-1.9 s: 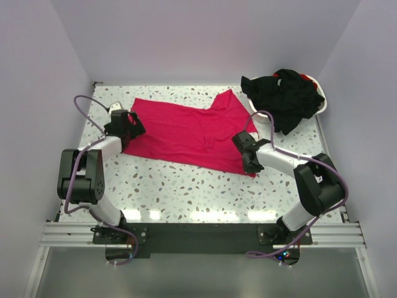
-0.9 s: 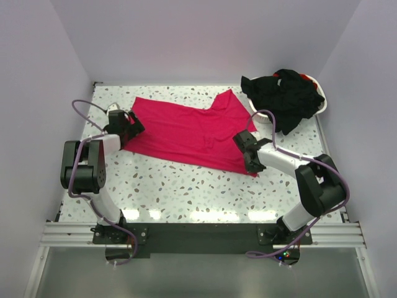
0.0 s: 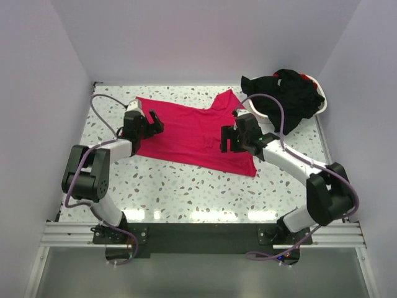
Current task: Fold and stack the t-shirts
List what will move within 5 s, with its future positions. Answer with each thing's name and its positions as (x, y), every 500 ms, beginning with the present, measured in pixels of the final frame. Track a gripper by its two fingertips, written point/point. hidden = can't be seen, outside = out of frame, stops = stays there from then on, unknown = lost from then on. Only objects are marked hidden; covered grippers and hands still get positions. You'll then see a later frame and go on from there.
red t-shirt: (192, 134) (192, 135) (191, 142) (191, 152) (190, 156) stops
robot's left gripper: (146, 130)/(163, 125) (151, 134)/(165, 126) (144, 150)/(157, 139) (135, 159)/(148, 147) (138, 132)/(153, 124) (141, 116)/(158, 109) (134, 117)/(151, 110) (134, 116)/(151, 109) (131, 117)/(148, 110) (120, 114)/(134, 109) (122, 120)/(132, 117)
robot's right gripper: (221, 147)/(238, 146) (215, 154)/(230, 153) (212, 163)/(228, 161) (215, 179)/(232, 177) (219, 142)/(237, 141) (223, 114)/(234, 115) (222, 102)/(230, 103) (225, 104)/(232, 104) (228, 105)/(231, 105) stops

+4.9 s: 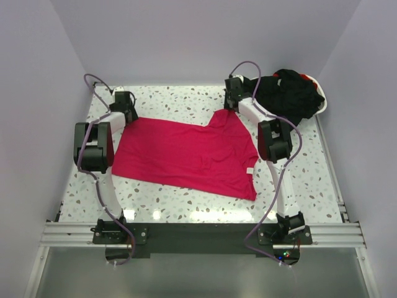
red t-shirt: (190, 156) (190, 156) (190, 155) (190, 155) (190, 155) (190, 149) (192, 138) (191, 142) (190, 145) stops
robot's left gripper: (122, 120)/(132, 117) (124, 118)/(132, 115) (127, 116)/(131, 115) (130, 114)/(130, 114) (130, 114)/(130, 114) (132, 109)/(132, 109) (133, 101)/(133, 101) (130, 109)/(130, 109) (127, 111)/(127, 111) (127, 117)/(127, 117) (114, 126)/(129, 119)
robot's right gripper: (230, 106)/(230, 106) (230, 107)/(230, 107) (229, 107)/(229, 107) (230, 109)/(230, 109) (231, 104)/(231, 104) (235, 88)/(235, 88) (241, 88)/(241, 88) (246, 105)/(246, 105) (246, 126)/(246, 126) (248, 136)/(248, 136) (244, 150)/(249, 150)

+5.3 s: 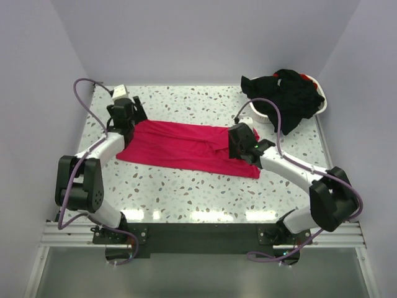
robot's left gripper: (124, 116)/(140, 111) (132, 117)/(148, 112) (134, 118)/(150, 114) (135, 120)/(151, 115) (135, 120)/(151, 115) (135, 120)/(152, 115) (138, 119)/(155, 115) (159, 116)/(175, 115) (161, 119)/(177, 118) stops
robot's right gripper: (233, 152)/(244, 151) (215, 151)/(221, 151) (211, 147)/(213, 147) (209, 149)/(210, 149) (204, 154)/(208, 153) (202, 154)/(209, 153) (219, 143)/(228, 143) (242, 126)/(250, 127) (245, 127)/(250, 128) (243, 123)/(248, 124) (244, 124)/(245, 125)

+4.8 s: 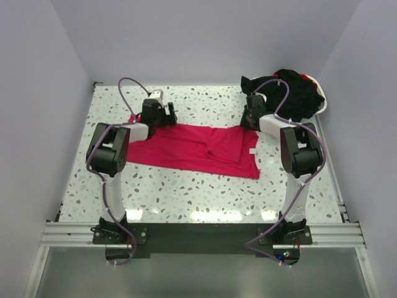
robot's left gripper: (160, 119)/(176, 118) (154, 121)/(171, 119) (151, 123)/(168, 119) (147, 116)/(165, 112) (125, 116)/(141, 110) (128, 121)/(137, 118) (126, 123)/(133, 120) (131, 123)/(132, 122) (129, 127)/(129, 127) (127, 133)/(127, 133) (125, 131)/(125, 131)
robot's right gripper: (242, 124)/(246, 125) (247, 127)/(247, 127) (254, 131)/(254, 131) (250, 124)/(260, 127) (226, 127)/(237, 129) (218, 140)/(228, 141) stops

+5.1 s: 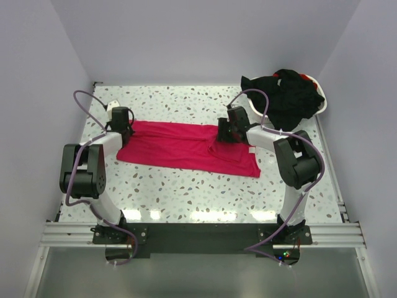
red t-shirt: (190, 148) (190, 148) (190, 148) (190, 148) (190, 147) (191, 144) (190, 140) stops
robot's left gripper: (124, 131)/(125, 131) (117, 132)/(126, 127) (141, 124)/(150, 121) (137, 130)/(146, 127) (135, 134)/(144, 129) (130, 140)/(138, 135) (139, 134)/(149, 130) (144, 134)/(154, 130) (145, 137)/(155, 131) (149, 145)/(158, 140) (156, 156)/(166, 151)
robot's right gripper: (217, 139)/(228, 140) (218, 140)/(229, 140) (221, 139)/(234, 139) (229, 144)/(242, 145) (229, 144)/(243, 145) (224, 130)/(237, 131) (219, 120)/(232, 120) (221, 126)/(235, 127) (218, 127)/(232, 127) (215, 114)/(229, 114) (212, 110)/(228, 110)

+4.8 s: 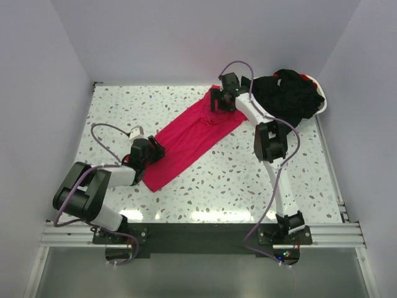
red t-shirt: (189, 138) (190, 138) (190, 138) (193, 138) (201, 140) (209, 146) stops
robot's left gripper: (155, 153)/(164, 148) (152, 156)/(163, 152) (148, 160)/(160, 156) (156, 165)/(168, 162) (175, 172)/(186, 171) (188, 185)/(199, 185) (181, 191)/(193, 191) (168, 185)/(185, 186) (164, 180)/(179, 180) (161, 183)/(176, 184) (158, 185)/(173, 186)
robot's right gripper: (213, 111)/(228, 110) (214, 116)/(229, 115) (214, 120)/(229, 120) (213, 112)/(228, 111) (213, 110)/(228, 108) (214, 110)/(229, 108) (217, 115)/(232, 114) (210, 149)/(226, 146) (210, 185)/(223, 182) (208, 203)/(219, 201) (210, 206)/(216, 205)

